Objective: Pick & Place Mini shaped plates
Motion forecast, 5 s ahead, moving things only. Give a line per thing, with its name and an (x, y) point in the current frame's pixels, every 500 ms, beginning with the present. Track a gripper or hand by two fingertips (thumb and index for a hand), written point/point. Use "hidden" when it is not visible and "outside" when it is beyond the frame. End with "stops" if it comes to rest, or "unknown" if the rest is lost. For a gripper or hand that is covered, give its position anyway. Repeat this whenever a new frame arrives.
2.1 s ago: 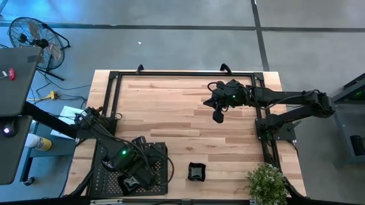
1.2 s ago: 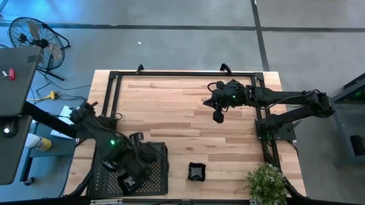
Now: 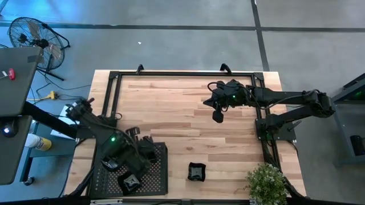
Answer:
black rounded dish: (234, 87) (234, 87) (234, 87) (234, 87) (234, 87) (235, 87) (232, 87) (224, 88) (210, 93) (183, 114) (167, 122)
robot's left gripper: (146, 150)/(146, 150) (147, 156)/(147, 156) (146, 156)/(148, 160) (163, 141)/(163, 141) (177, 113)/(177, 113) (175, 105)/(175, 105) (175, 105)/(175, 105) (175, 105)/(175, 105) (174, 106)/(174, 106) (167, 106)/(167, 106) (160, 108)/(160, 108)
robot's right gripper: (203, 103)/(203, 103) (203, 103)/(203, 103) (203, 103)/(203, 103) (202, 103)/(202, 103) (211, 101)/(211, 101) (235, 91)/(238, 92) (235, 91)/(239, 92) (235, 90)/(236, 90) (217, 93)/(217, 93) (188, 110)/(188, 110) (171, 118)/(171, 118)

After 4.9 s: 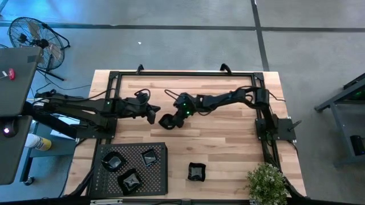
black rounded dish: (167, 122) (168, 121) (169, 121) (170, 121) (165, 123) (149, 127) (126, 140) (114, 156) (113, 158) stops
robot's left gripper: (161, 108)/(161, 108) (158, 108)/(158, 108) (161, 115)/(162, 116) (162, 118)/(165, 120) (164, 119)/(164, 119) (145, 115)/(145, 115) (125, 132)/(125, 132) (113, 150)/(113, 150) (110, 151)/(110, 151) (106, 154)/(107, 156) (117, 140)/(117, 141)
robot's right gripper: (172, 117)/(172, 117) (173, 117)/(174, 115) (179, 110)/(179, 109) (180, 108)/(180, 108) (181, 108)/(181, 108) (184, 105)/(184, 105) (184, 105)/(184, 105) (184, 105)/(184, 105) (184, 105)/(184, 105) (184, 105)/(184, 105) (191, 117)/(191, 117)

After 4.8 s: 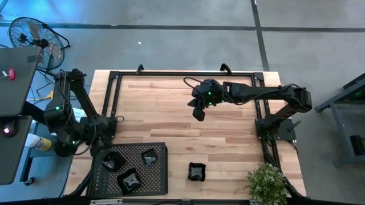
black flared square dish: (197, 172) (197, 172) (197, 171) (197, 171) (192, 163) (179, 147) (170, 135) (160, 124) (161, 124) (161, 124) (156, 121)
robot's left gripper: (111, 146)/(112, 148) (129, 131)/(129, 131) (153, 129)/(153, 129) (157, 119)/(157, 119) (156, 117)/(156, 117) (153, 101)/(153, 101) (152, 101)/(152, 101) (151, 109)/(151, 109) (153, 114)/(155, 115) (155, 120)/(157, 121) (155, 121)/(155, 121)
robot's right gripper: (188, 105)/(188, 105) (196, 135)/(196, 135) (202, 155)/(202, 152) (200, 165)/(200, 161) (197, 162)/(197, 162) (182, 128)/(182, 128) (167, 117)/(167, 117) (167, 118)/(168, 117) (176, 115)/(176, 115) stops

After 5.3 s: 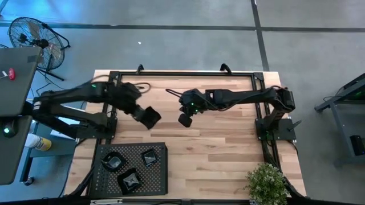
black flared square dish: (150, 118) (135, 146) (126, 180) (127, 180) stops
robot's left gripper: (146, 114)/(146, 114) (131, 138)/(131, 138) (118, 172)/(118, 172) (120, 176)/(120, 176) (120, 175)/(122, 178) (118, 179)/(119, 181) (136, 151)/(136, 151) (159, 120)/(159, 120) (157, 109)/(157, 109) (160, 118)/(160, 118) (150, 112)/(150, 112)
robot's right gripper: (180, 110)/(180, 110) (181, 109)/(181, 109) (181, 109)/(181, 109) (179, 109)/(179, 109) (179, 109)/(179, 109) (179, 109)/(179, 109) (176, 115)/(176, 115) (207, 109)/(207, 109) (225, 107)/(225, 107) (230, 108)/(230, 108) (230, 107)/(230, 106)

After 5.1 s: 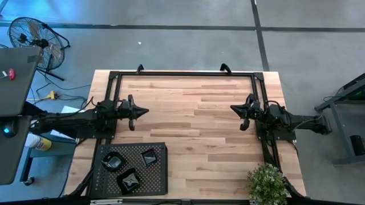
human hand: outside outside outside outside outside outside outside outside (0, 163)/(1, 148) (0, 145)/(2, 132) (0, 131)/(2, 120)
robot's left gripper: (149, 112)/(149, 112) (146, 108)/(146, 108) (145, 104)/(145, 104) (144, 106)/(144, 106) stops
robot's right gripper: (230, 107)/(230, 107) (231, 105)/(231, 105) (232, 102)/(232, 102) (232, 101)/(232, 101) (234, 98)/(234, 98) (231, 101)/(232, 100) stops

